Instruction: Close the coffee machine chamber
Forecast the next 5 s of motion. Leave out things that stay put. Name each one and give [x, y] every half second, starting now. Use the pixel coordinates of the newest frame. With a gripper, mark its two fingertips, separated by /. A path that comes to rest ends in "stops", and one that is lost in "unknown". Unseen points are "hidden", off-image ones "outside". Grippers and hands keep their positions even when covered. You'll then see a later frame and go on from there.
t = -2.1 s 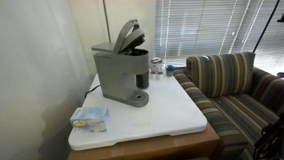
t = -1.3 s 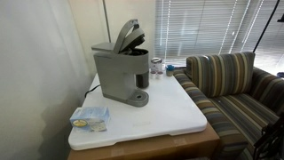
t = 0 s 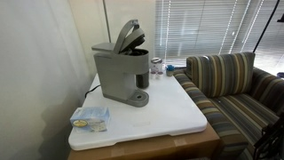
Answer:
gripper: outside outside outside [134, 4]/[125, 3] [127, 3]/[123, 3] [124, 8]/[124, 8] [129, 16]/[129, 16] [135, 20]/[135, 20] [135, 21]/[134, 21] [132, 17]/[132, 17] [129, 16]/[129, 16]

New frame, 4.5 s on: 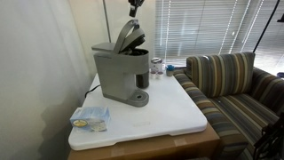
gripper: [132, 17]/[132, 17] [129, 16]/[129, 16] [129, 18]/[129, 18] [135, 22]/[135, 22] [138, 23]/[138, 23] [142, 26]/[142, 26] [157, 28]/[157, 28] [145, 13]/[145, 13] [136, 15]/[136, 15] [137, 21]/[137, 21] [135, 20]/[135, 20]

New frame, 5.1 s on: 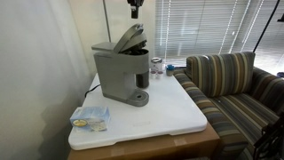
gray coffee machine lid with handle: [131, 40] [131, 40] [131, 40] [131, 40] [132, 41] [133, 46] stops
gripper: [134, 19]/[134, 19] [133, 19]/[133, 19] [132, 24]/[132, 24] [131, 30]/[131, 30] [134, 32]/[134, 32] [139, 40]/[139, 40] [143, 49]/[143, 49] [143, 47]/[143, 47] [139, 36]/[139, 36] [142, 30]/[142, 30] [146, 36]/[146, 37]

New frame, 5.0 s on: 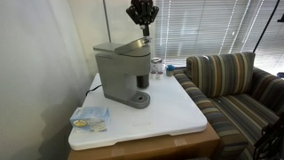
gripper: [146, 36]/[146, 37] [147, 39]/[147, 39] [148, 45]/[148, 45] [150, 50]/[149, 50] [149, 49]/[149, 49] [147, 45]/[147, 45] [137, 42]/[137, 42] [134, 41]/[134, 41] [134, 44]/[134, 44] stops

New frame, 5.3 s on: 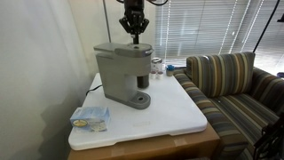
gripper: [136, 45]/[136, 45] [141, 48]/[140, 48] [141, 48]/[140, 48] [140, 48]/[140, 48] [140, 49]/[140, 49] [140, 49]/[139, 49] [139, 48]/[139, 48] [138, 48]/[138, 48] [136, 45]/[136, 45] [132, 35]/[132, 35] [131, 33]/[131, 33]

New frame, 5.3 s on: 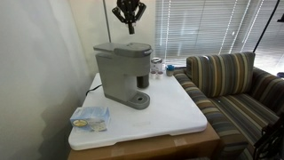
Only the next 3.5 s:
gripper: [132, 35]/[132, 35] [134, 42]/[134, 42] [136, 47]/[136, 47] [138, 48]/[137, 48] [141, 49]/[141, 49] [141, 48]/[141, 48] [139, 47]/[139, 47] [135, 35]/[134, 35]

